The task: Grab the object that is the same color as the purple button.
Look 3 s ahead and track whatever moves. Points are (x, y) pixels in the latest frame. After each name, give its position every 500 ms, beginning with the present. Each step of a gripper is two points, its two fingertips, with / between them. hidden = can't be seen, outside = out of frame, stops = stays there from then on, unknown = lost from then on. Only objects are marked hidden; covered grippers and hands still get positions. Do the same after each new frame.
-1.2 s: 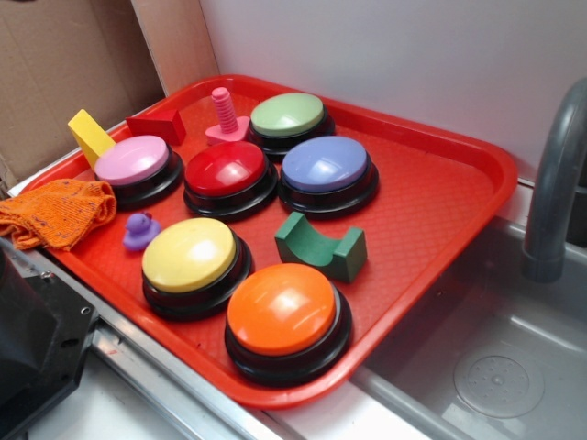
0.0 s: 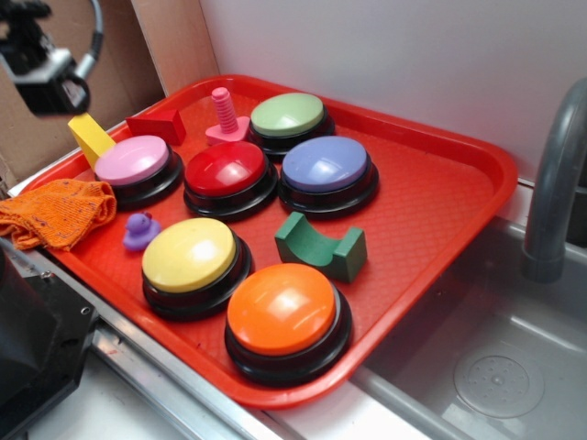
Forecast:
purple rubber duck: (141, 232) (141, 232) (141, 232) (140, 232) (139, 233) (123, 194) (97, 130)
robot's right gripper: outside/(66, 105) (34, 181)/(106, 174) (83, 216)/(146, 207) (113, 223)/(172, 212) (125, 233)/(172, 223) (129, 234)/(167, 226) (91, 162)/(133, 157)

